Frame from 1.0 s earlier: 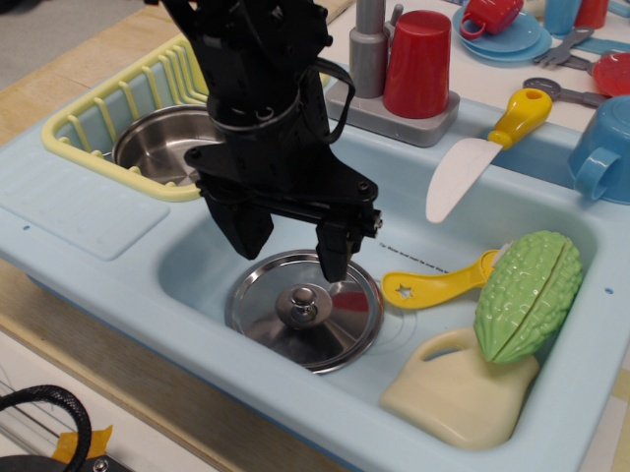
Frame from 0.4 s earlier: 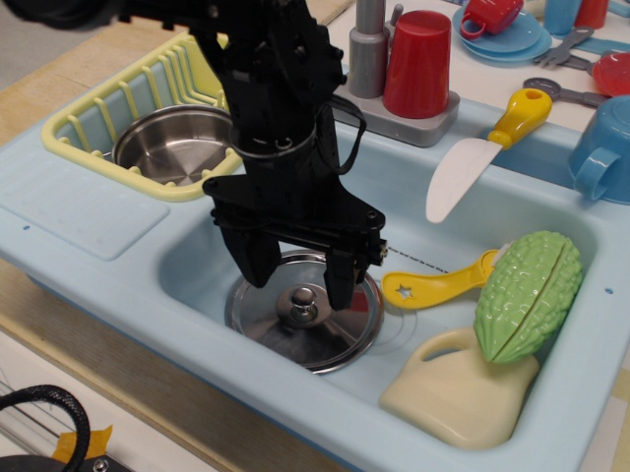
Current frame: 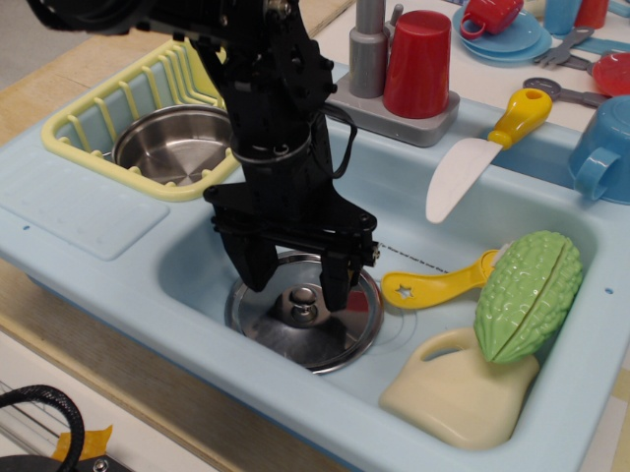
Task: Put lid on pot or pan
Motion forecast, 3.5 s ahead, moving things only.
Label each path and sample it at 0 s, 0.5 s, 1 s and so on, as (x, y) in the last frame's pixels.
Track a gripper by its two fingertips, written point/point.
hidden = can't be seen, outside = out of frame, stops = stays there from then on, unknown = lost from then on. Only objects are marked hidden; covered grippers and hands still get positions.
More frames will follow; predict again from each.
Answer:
steel pot lid: (304, 311) (310, 311) (308, 307) (309, 246) (285, 187) (228, 118) (173, 90) (166, 110)
yellow dish brush: (461, 278) (461, 278) (461, 278) (458, 263) (438, 264) (430, 260) stops
cream detergent bottle: (462, 387) (462, 387) (462, 387) (462, 387) (460, 386) (442, 385) stops
black robot gripper: (257, 290)/(335, 310) (273, 303)/(324, 317) (293, 310)/(318, 315) (293, 248)/(321, 253) (268, 189)/(298, 193) (212, 124)/(241, 128) (159, 97)/(187, 101) (152, 112)/(179, 114)

